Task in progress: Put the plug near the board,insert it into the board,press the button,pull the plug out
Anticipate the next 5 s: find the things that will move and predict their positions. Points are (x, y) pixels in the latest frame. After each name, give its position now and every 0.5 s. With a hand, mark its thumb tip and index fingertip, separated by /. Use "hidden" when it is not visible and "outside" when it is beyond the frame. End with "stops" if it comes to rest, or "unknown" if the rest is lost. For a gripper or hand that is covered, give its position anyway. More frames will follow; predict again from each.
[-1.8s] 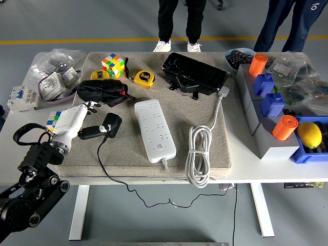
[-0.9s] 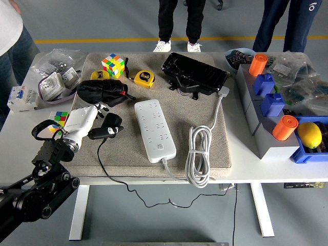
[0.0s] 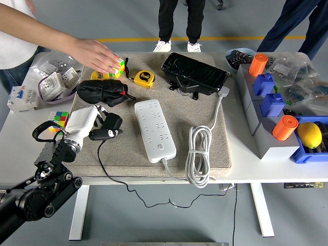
black power adapter plug: (112, 125) (111, 126) (119, 121) (129, 117) (143, 117) (147, 121) (144, 122) (140, 125) (138, 126) stops
five-fingered robot hand: (122, 131)/(108, 115) (121, 133)/(111, 115) (127, 127)/(118, 110) (135, 124)/(129, 105) (148, 125)/(144, 103) (151, 129)/(151, 109) (147, 132)/(148, 111) (143, 134)/(144, 114) (140, 135)/(141, 115) (138, 135)/(139, 115) (137, 136)/(138, 115)
human hand: (107, 48)/(121, 61) (147, 76)/(151, 96) (152, 76)/(150, 99) (150, 79)/(152, 100) (139, 84)/(152, 102) (144, 84)/(152, 102) stops

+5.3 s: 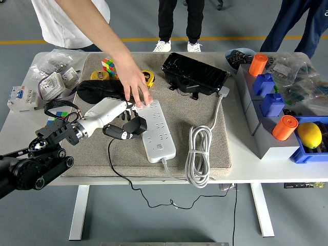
five-fingered robot hand: (137, 136)/(137, 115) (137, 136)/(137, 116) (135, 137)/(138, 115) (139, 135)/(139, 111) (142, 131)/(139, 106) (139, 128)/(134, 107) (135, 130)/(132, 117) (138, 132)/(135, 120) (141, 133)/(136, 118) (147, 135)/(143, 118) (155, 136)/(152, 118)

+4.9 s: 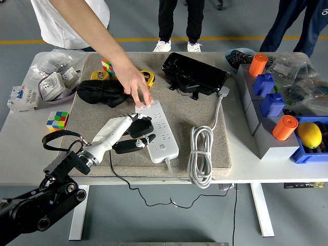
five-fingered robot hand: (155, 136)/(151, 118) (158, 135)/(154, 117) (161, 134)/(157, 117) (164, 133)/(160, 117) (163, 129)/(159, 112) (165, 129)/(161, 112) (165, 151)/(167, 129) (157, 167)/(169, 137) (151, 172)/(164, 143) (150, 175)/(163, 147) (151, 175)/(164, 147)

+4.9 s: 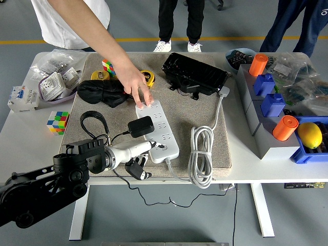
five-fingered robot hand: (151, 175)/(164, 147) (152, 174)/(165, 147) (151, 174)/(166, 147) (164, 155)/(174, 127) (165, 116)/(164, 98) (153, 99)/(150, 83) (149, 95)/(145, 79) (151, 95)/(147, 77) (164, 124)/(159, 95) (159, 158)/(169, 130) (156, 171)/(167, 143)

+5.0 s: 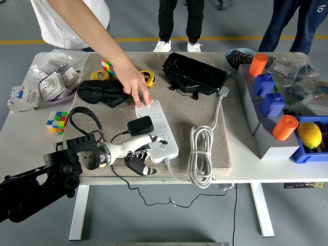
five-fingered robot hand: (156, 171)/(167, 143) (155, 173)/(166, 146) (153, 174)/(165, 147) (153, 175)/(165, 147) (153, 175)/(166, 147) (153, 175)/(166, 147) (162, 154)/(170, 126) (160, 127)/(160, 106) (158, 117)/(152, 95) (158, 131)/(151, 99) (152, 135)/(147, 109)

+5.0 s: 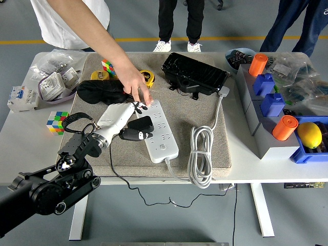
black power adapter plug: (140, 127) (141, 126) (142, 123) (135, 116) (120, 114) (115, 122) (114, 124) stops
five-fingered robot hand: (152, 135)/(147, 109) (151, 132)/(143, 115) (153, 130)/(145, 112) (146, 123)/(138, 105) (131, 121)/(123, 102) (126, 128)/(118, 111) (124, 130)/(117, 107) (123, 116)/(111, 89) (97, 99)/(87, 75) (82, 91)/(70, 77) (77, 91)/(65, 82)
human hand: (146, 84)/(153, 102) (146, 84)/(153, 102) (146, 84)/(153, 102) (146, 84)/(153, 102) (130, 67)/(133, 80) (92, 14)/(97, 18) (36, 8)/(30, 13) outside outside outside outside

